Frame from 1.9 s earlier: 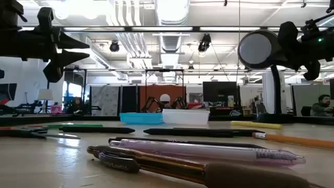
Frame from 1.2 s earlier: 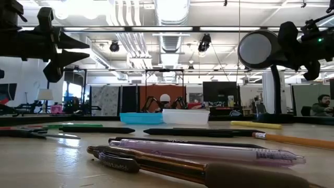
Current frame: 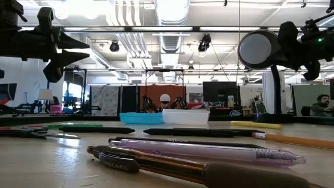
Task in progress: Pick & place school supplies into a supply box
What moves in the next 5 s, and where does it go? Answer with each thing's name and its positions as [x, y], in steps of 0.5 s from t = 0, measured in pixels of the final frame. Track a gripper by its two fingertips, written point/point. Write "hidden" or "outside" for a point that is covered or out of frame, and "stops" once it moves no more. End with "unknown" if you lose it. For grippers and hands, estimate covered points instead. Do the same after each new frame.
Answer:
robot's right gripper: [266, 60]/[268, 61] [266, 60]/[268, 61] [266, 60]/[268, 61] [266, 60]/[268, 61] [266, 60]/[268, 61] [266, 60]/[268, 61] [266, 60]/[268, 61] [267, 56]/[268, 58] [260, 54]/[260, 57] [258, 52]/[258, 55] [258, 62]/[259, 64]

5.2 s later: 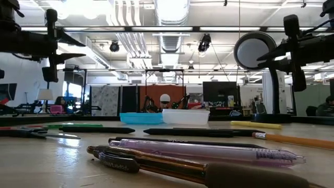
red and black scissors: [34, 133] [34, 133] [34, 133] [34, 133] [37, 132] [41, 132] [43, 132] [44, 126] [89, 94] [152, 78] [182, 98]
robot's left gripper: [86, 55]/[87, 49] [100, 45]/[102, 38] [39, 79]/[33, 75] [47, 109]/[36, 111] [36, 112]/[22, 113] [22, 126]/[6, 128] [23, 138]/[6, 143] [20, 134]/[11, 136] [53, 77]/[51, 76] [153, 79]/[155, 77] [182, 99]/[184, 98]
robot's right gripper: [256, 61]/[257, 64] [248, 68]/[251, 78] [245, 93]/[248, 98] [248, 97]/[250, 100] [253, 99]/[255, 102] [253, 99]/[255, 103] [253, 100]/[255, 102] [254, 101]/[256, 104] [246, 95]/[250, 99] [252, 73]/[259, 79] [263, 80]/[270, 85]

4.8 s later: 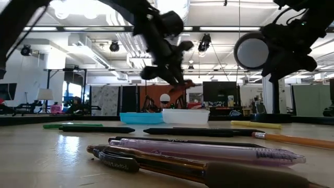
red and black scissors: [183, 86] [182, 116] [182, 118] stops
green pen: [73, 126] [73, 126] [73, 126] [73, 126] [73, 126] [73, 126] [120, 111] [167, 96] [179, 107] hidden hidden
robot's left gripper: [180, 88]/[182, 87] [179, 111]/[181, 110] [177, 93]/[182, 91] [148, 63]/[148, 60] [83, 104]/[77, 104] [74, 128]/[67, 129] [76, 131]/[76, 131] [172, 83]/[173, 83] [175, 109]/[178, 108] [175, 76]/[177, 74] [126, 75]/[126, 71]
robot's right gripper: [263, 77]/[270, 82] [259, 78]/[267, 83] [260, 80]/[267, 84] [257, 90]/[262, 94] [255, 102]/[258, 105] [257, 108]/[261, 111] [253, 105]/[259, 108] [247, 92]/[256, 97] [247, 92]/[256, 97] [248, 93]/[256, 97] [250, 101]/[256, 102]

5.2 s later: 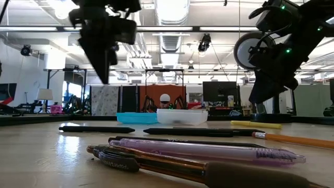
black pen: [97, 130] [97, 130] [98, 129] [98, 129] [108, 126] [124, 121] [149, 104] [176, 94] [183, 110] hidden hidden
robot's left gripper: [106, 83]/[104, 80] [98, 102]/[95, 100] [99, 124]/[93, 124] [101, 135]/[96, 137] [101, 136]/[100, 136] [109, 134]/[110, 134] [158, 104]/[158, 103] [176, 90]/[177, 89] [183, 103]/[187, 102] [181, 74]/[186, 71] [157, 61]/[162, 57]
robot's right gripper: [250, 102]/[256, 104] [251, 104]/[256, 106] [252, 104]/[258, 106] [252, 105]/[258, 107] [256, 109]/[261, 110] [252, 105]/[260, 107] [250, 89]/[258, 93] [253, 89]/[262, 93] [258, 99]/[267, 103] [248, 116]/[258, 116] [243, 131]/[253, 130]

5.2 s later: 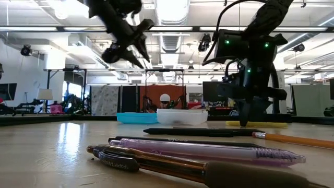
yellow highlighter: [256, 124] [224, 121] [192, 117] hidden hidden hidden hidden hidden hidden hidden hidden
robot's left gripper: [144, 67]/[150, 63] [126, 65]/[131, 61] [120, 66]/[125, 62] [119, 68]/[125, 64] [123, 77]/[126, 72] [126, 69]/[126, 62] [186, 50]/[185, 49] [241, 95]/[239, 96] [267, 98]/[264, 99] [271, 127]/[261, 134] [276, 125]/[267, 133]
robot's right gripper: [248, 133]/[253, 133] [211, 94]/[212, 94] [183, 103]/[187, 105] [183, 86]/[192, 89] [240, 73]/[247, 79] outside outside outside outside outside outside

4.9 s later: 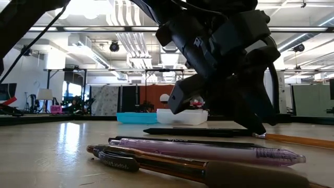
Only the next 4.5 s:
robot's left gripper: [276, 125]/[267, 133] [277, 125]/[267, 133] [283, 122]/[273, 129] [288, 135]/[278, 143] [287, 135]/[277, 143] [288, 141]/[278, 149] [289, 142]/[279, 150] [282, 131]/[276, 135] [295, 105]/[293, 106] [281, 135]/[278, 136]

